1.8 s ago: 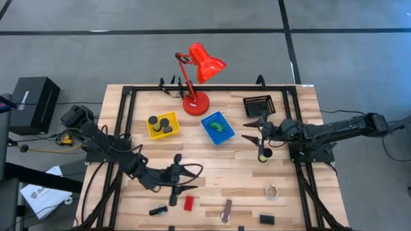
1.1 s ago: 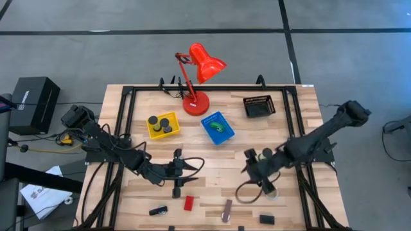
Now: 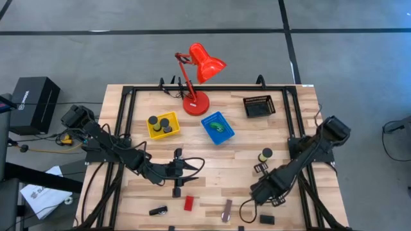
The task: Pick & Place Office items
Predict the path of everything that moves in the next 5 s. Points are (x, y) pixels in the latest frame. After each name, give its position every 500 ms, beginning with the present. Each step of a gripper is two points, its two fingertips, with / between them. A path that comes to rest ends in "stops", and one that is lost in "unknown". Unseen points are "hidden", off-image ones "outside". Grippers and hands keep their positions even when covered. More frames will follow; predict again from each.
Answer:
robot's left gripper: (199, 170)/(199, 177) (199, 170)/(199, 177) (199, 170)/(199, 177) (199, 168)/(200, 175) (201, 163)/(202, 169) stops
robot's right gripper: (265, 185)/(265, 184) (250, 166)/(250, 165) (239, 147)/(239, 147) (237, 137)/(237, 136) (223, 125)/(223, 125) (217, 121)/(217, 120) (216, 130)/(217, 129) (216, 131)/(217, 130) (216, 132)/(217, 128) stops

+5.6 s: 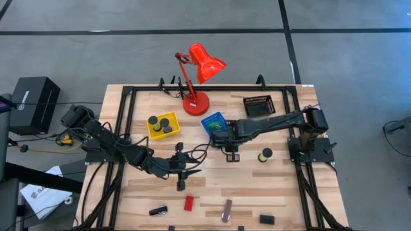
robot's left gripper: (201, 163)/(201, 170) (201, 163)/(201, 170) (199, 163)/(200, 170) (201, 159)/(202, 166) (201, 158)/(202, 164) (201, 158)/(202, 164) (201, 157)/(203, 163) (202, 154)/(203, 160) (203, 150)/(204, 156) stops
robot's right gripper: (228, 146)/(228, 141) (236, 155)/(235, 150) (241, 168)/(240, 162) (232, 179)/(230, 173) (222, 176)/(220, 169) (235, 189)/(231, 179) (252, 208)/(250, 198) (268, 223)/(266, 214) (266, 221)/(265, 213) (266, 226)/(266, 215) (269, 227)/(268, 216)

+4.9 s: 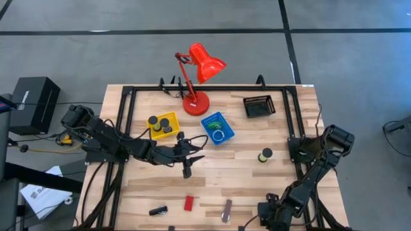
small black box: (267, 219) hidden hidden hidden hidden hidden hidden (256, 108) stops
robot's right gripper: (269, 229)/(268, 217) (266, 225)/(265, 216) (264, 222)/(264, 214) (252, 188)/(252, 181) (252, 135)/(255, 128) (251, 117)/(255, 112) (256, 108)/(260, 105) (254, 105)/(259, 104) (253, 109)/(258, 108) stops

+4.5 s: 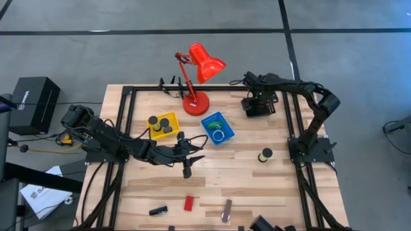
robot's left gripper: (203, 149)/(205, 156) (203, 149)/(205, 155) (203, 149)/(205, 155) (203, 149)/(205, 156) (203, 149)/(205, 155) (203, 149)/(205, 156) (203, 149)/(205, 155) (203, 149)/(205, 156) (203, 149)/(205, 156) (205, 141)/(207, 147) (205, 136)/(207, 142)
robot's right gripper: (253, 109)/(260, 108) (255, 108)/(259, 107) (259, 106)/(260, 106) (261, 105)/(261, 105) (264, 108)/(264, 108) (259, 109)/(259, 109) (263, 108)/(263, 108) (261, 103)/(261, 103) (253, 126)/(253, 126) (244, 136)/(244, 136) (239, 141)/(239, 134)

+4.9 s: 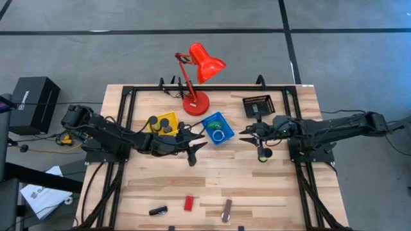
yellow-green bottle with black cap: (265, 155) hidden hidden hidden hidden hidden hidden hidden (257, 157) (236, 154) (216, 153)
robot's left gripper: (205, 136)/(207, 142) (205, 136)/(207, 142) (205, 136)/(207, 142) (205, 136)/(207, 142) (205, 136)/(207, 142) (205, 136)/(207, 142) (205, 136)/(207, 142) (205, 136)/(207, 142) (205, 136)/(207, 142) (205, 136)/(207, 142) (192, 130)/(194, 136)
robot's right gripper: (239, 139)/(239, 134) (248, 150)/(246, 139) (258, 164)/(257, 154) (266, 161)/(265, 151) (276, 159)/(276, 149) (276, 160)/(276, 151) (273, 161)/(273, 152) (271, 161)/(271, 153) (262, 162)/(261, 153) (239, 155)/(238, 147) (219, 155)/(216, 147)

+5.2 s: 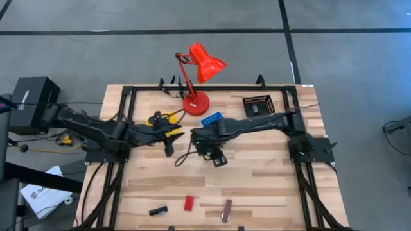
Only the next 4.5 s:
robot's left gripper: (182, 126)/(185, 132) (175, 128)/(177, 133) (175, 127)/(178, 132) (176, 127)/(178, 132) (176, 127)/(178, 132) (184, 139)/(186, 145) (192, 141)/(194, 147) (197, 142)/(199, 148) stops
robot's right gripper: (212, 155)/(209, 147) (210, 157)/(206, 150) (211, 158)/(207, 149) (212, 156)/(209, 146) (218, 152)/(215, 141) (233, 165)/(229, 154) (239, 162)/(236, 151) (242, 154)/(240, 144) (241, 151)/(239, 141) (235, 153)/(234, 143)

